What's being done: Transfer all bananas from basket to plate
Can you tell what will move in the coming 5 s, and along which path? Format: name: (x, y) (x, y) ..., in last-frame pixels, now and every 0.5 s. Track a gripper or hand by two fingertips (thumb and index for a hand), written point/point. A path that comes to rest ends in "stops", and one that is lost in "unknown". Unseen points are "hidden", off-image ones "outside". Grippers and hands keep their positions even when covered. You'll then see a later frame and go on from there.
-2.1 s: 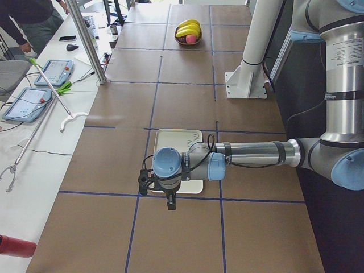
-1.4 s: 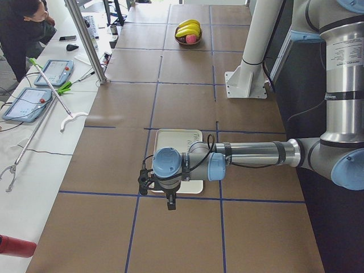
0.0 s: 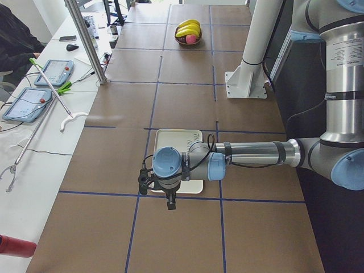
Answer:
human hand on the left: (38, 55)/(40, 55) (47, 51)/(50, 50) (57, 47)/(60, 45) (65, 43)/(68, 41) (68, 43)/(72, 40) (71, 43)/(76, 39) stops
robot's right gripper: outside outside (181, 4)/(180, 1) (189, 9)/(188, 6) (193, 16)/(192, 12) (194, 20)/(192, 16) (195, 21)/(193, 18) (195, 23)/(193, 19) (195, 23)/(193, 19) (194, 22)/(193, 20) (192, 12)/(191, 10)

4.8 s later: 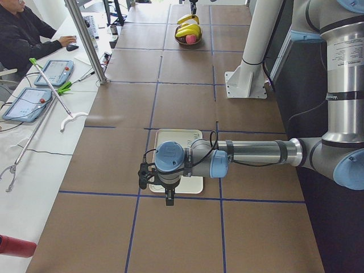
yellow banana: (188, 18) (180, 19) (172, 19) (167, 22) (176, 39) (180, 44) (181, 45) (182, 47) (180, 53) (178, 59) (177, 66)
robot's left gripper: (170, 199)/(171, 178) (169, 196)/(170, 175) (160, 178)/(161, 157) (151, 135)/(150, 116) (158, 86)/(154, 70) (169, 57)/(164, 41) (176, 51)/(172, 36) (180, 51)/(176, 37) (179, 49)/(177, 42) (178, 49)/(177, 44) (172, 64)/(170, 60)
robot's right gripper: (194, 18)/(193, 16) (186, 7)/(185, 5) (172, 7)/(172, 7) (173, 24)/(174, 23) (183, 41)/(183, 42) (189, 46)/(189, 47) (191, 46)/(191, 47) (191, 46)/(191, 47) (191, 46)/(191, 47) (193, 42)/(191, 45) (190, 39)/(189, 42)

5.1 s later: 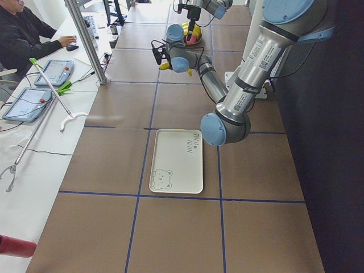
yellow banana: (176, 67) (171, 108) (167, 140) (167, 154) (168, 169) (169, 171) (171, 170) stops
robot's left gripper: (171, 69)/(169, 65) (165, 115)/(164, 110) (160, 151)/(159, 146) (161, 174)/(160, 169) (161, 174)/(159, 168) (166, 172)/(164, 167) (169, 174)/(166, 161) (165, 149)/(162, 133) (161, 117)/(158, 102) (170, 99)/(166, 86) (172, 96)/(168, 84)
robot's right gripper: (190, 39)/(188, 41) (185, 37)/(186, 38) (182, 37)/(183, 37) (181, 38)/(181, 36) (180, 38)/(181, 36) (181, 38)/(182, 36) (180, 38)/(181, 36) (183, 34)/(183, 30) (190, 28)/(188, 23) (194, 25)/(192, 21) (193, 27)/(192, 23)

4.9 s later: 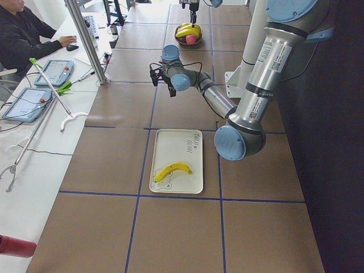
yellow banana: (189, 28) (189, 28) (189, 28) (189, 28) (188, 26) (186, 19) (185, 13) (179, 19) (174, 29) (181, 39) (188, 48)
robot's left gripper: (172, 96)/(168, 84) (172, 96)/(168, 84) (172, 97)/(168, 84) (172, 97)/(168, 84) (172, 97)/(169, 85) (172, 97)/(169, 84) (172, 96)/(169, 84) (172, 94)/(169, 81) (171, 82)/(167, 69) (173, 70)/(169, 56) (185, 58)/(182, 45)
robot's right gripper: (193, 27)/(192, 23) (193, 26)/(191, 22) (193, 27)/(192, 24) (194, 28)/(192, 25) (194, 28)/(193, 26) (193, 25)/(192, 23) (190, 13)/(189, 11) (183, 6)/(183, 6) (179, 28)/(179, 28) (192, 46)/(192, 47) (198, 50)/(197, 51)

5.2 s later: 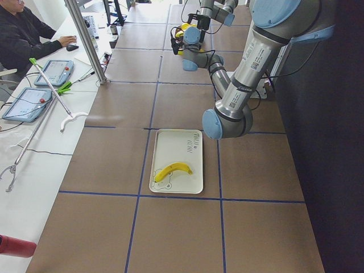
yellow banana: (191, 52) (190, 52) (189, 52) (182, 59) (177, 75) (177, 109) (177, 142) (176, 153) (175, 157) stops
robot's left gripper: (189, 56)/(186, 42) (190, 56)/(187, 44) (186, 53)/(185, 48) (181, 55)/(180, 49) (170, 80)/(168, 74) (170, 124)/(169, 119) (172, 150)/(171, 145) (170, 162)/(168, 152) (168, 151)/(167, 137) (167, 135)/(165, 121) (165, 129)/(163, 114)
robot's right gripper: (199, 50)/(198, 51) (199, 50)/(198, 51) (200, 49)/(198, 50) (201, 44)/(198, 48) (195, 37)/(193, 40) (185, 32)/(184, 31) (182, 32)/(182, 30) (182, 31)/(181, 29) (182, 30)/(182, 27) (189, 28)/(188, 23) (191, 31)/(190, 25)

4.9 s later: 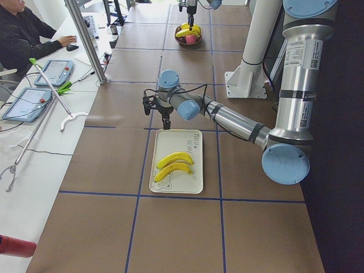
yellow banana: (187, 32) (187, 32) (187, 32) (187, 32) (183, 29) (179, 26) (179, 28) (186, 40) (192, 51) (194, 54) (196, 54)
robot's left gripper: (166, 129)/(163, 114) (165, 128)/(163, 113) (166, 127)/(163, 113) (166, 127)/(163, 113) (166, 127)/(164, 113) (165, 125)/(162, 111) (165, 115)/(163, 101) (168, 89)/(165, 74) (177, 65)/(172, 51) (188, 58)/(184, 44) (190, 58)/(185, 44)
robot's right gripper: (191, 30)/(190, 25) (191, 32)/(190, 27) (192, 34)/(191, 28) (192, 34)/(192, 30) (189, 28)/(188, 25) (185, 21)/(185, 19) (181, 29)/(181, 29) (186, 43)/(186, 43) (198, 53)/(197, 53) (201, 54)/(201, 55) (202, 54)/(201, 55)

